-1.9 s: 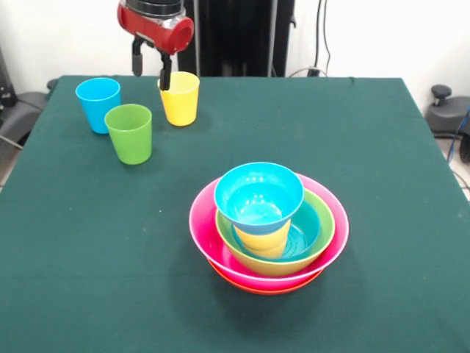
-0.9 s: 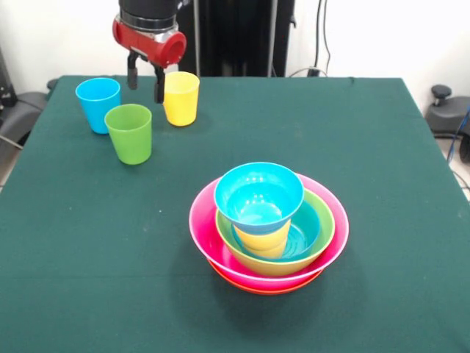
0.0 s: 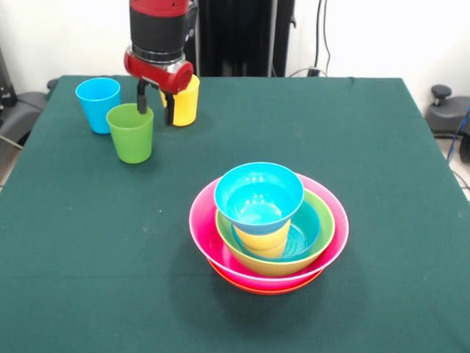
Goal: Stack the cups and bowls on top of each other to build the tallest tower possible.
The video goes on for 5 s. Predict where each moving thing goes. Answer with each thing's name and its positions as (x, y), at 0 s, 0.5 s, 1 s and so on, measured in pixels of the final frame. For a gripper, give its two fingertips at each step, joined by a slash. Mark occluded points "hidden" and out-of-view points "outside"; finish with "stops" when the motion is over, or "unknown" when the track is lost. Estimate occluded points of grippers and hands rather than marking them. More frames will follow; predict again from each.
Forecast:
green cup: (131, 132) (130, 133) (130, 133) (129, 134) (129, 134) (129, 134) (129, 134) (129, 134) (131, 136) (138, 135) (144, 134)
gripper: (167, 127)/(148, 118) (162, 137)/(143, 128) (156, 140)/(137, 131) (151, 142)/(132, 133) (147, 141)/(129, 133) (154, 138)/(135, 130) (160, 138)/(140, 130) (166, 139)/(146, 132) (173, 142)/(153, 135) (179, 145)/(160, 137) (178, 143)/(169, 140)

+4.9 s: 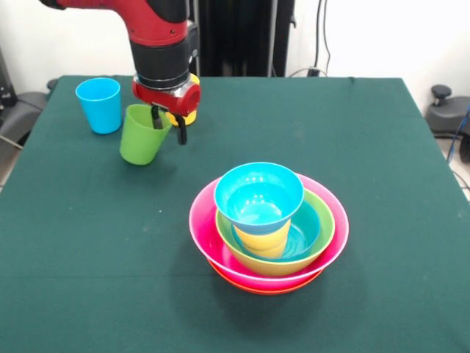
green cup: (144, 134) (142, 133) (132, 139) (129, 129) (142, 115) (177, 99) (203, 90) (214, 104) (242, 116) (262, 140) (250, 169)
gripper: (180, 144)/(167, 139) (167, 140)/(166, 139) (154, 134)/(154, 134) (152, 126)/(152, 126) (160, 113)/(160, 113) (198, 95)/(198, 95) (228, 83)/(228, 83) (241, 96)/(241, 96) (273, 104)/(273, 104) (298, 132)/(298, 132) (292, 161)/(292, 161)

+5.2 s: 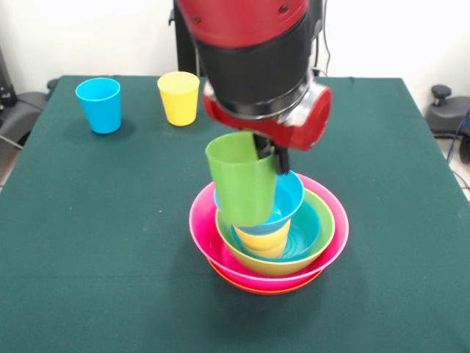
green cup: (242, 178) (223, 192) (214, 190) (205, 189) (206, 187) (212, 177) (216, 166) (224, 160) (230, 169) (229, 173) (235, 171)
gripper: (278, 174)/(278, 174) (257, 190)/(257, 190) (247, 189)/(247, 189) (238, 188)/(238, 188) (238, 187)/(238, 187) (246, 178)/(246, 178) (252, 163)/(252, 163) (259, 156)/(259, 156) (266, 167)/(266, 167) (261, 172)/(261, 172) (266, 170)/(266, 170)

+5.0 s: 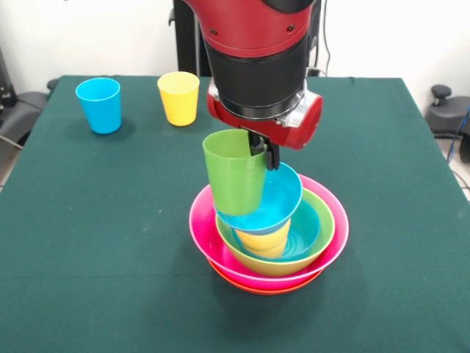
green cup: (235, 171) (258, 167) (271, 169) (267, 177) (251, 179) (243, 176) (245, 176) (252, 178) (257, 179) stops
small blue flared bowl: (258, 196) (258, 196) (264, 193) (264, 190) (254, 195) (246, 192) (247, 192) (254, 193) stops
gripper: (267, 170)/(267, 170) (290, 165)/(290, 165) (303, 168)/(303, 168) (295, 179)/(295, 179) (281, 178)/(281, 178) (272, 177)/(272, 177) (274, 177)/(274, 177) (282, 177)/(282, 177) (290, 178)/(285, 176) (305, 189)/(275, 176) (306, 187)/(276, 174)

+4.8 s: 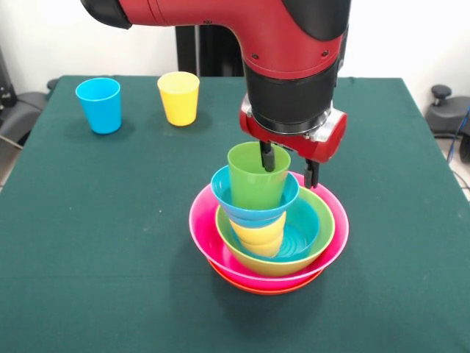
gripper: (307, 188)/(276, 175) (306, 183)/(275, 170) (306, 160)/(273, 147) (302, 117)/(270, 105) (302, 95)/(272, 85) (280, 88)/(253, 79) (242, 65)/(219, 55) (235, 76)/(213, 67) (241, 89)/(218, 81) (221, 85)/(199, 76) (182, 73)/(162, 63)

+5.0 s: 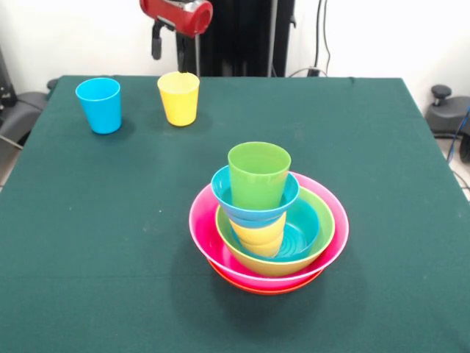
smooth yellow cup: (179, 98) (179, 98) (179, 98) (179, 98) (179, 98) (182, 97) (182, 96) (180, 94) (173, 92) (167, 90) (155, 88)
gripper: (181, 73)/(162, 63) (188, 90)/(168, 82) (210, 101)/(189, 94) (206, 94)/(186, 85) (195, 88)/(176, 78) (200, 99)/(180, 90) (204, 104)/(184, 96) (205, 103)/(186, 95) (197, 100)/(179, 91) (190, 97)/(172, 88) (176, 95)/(158, 87)

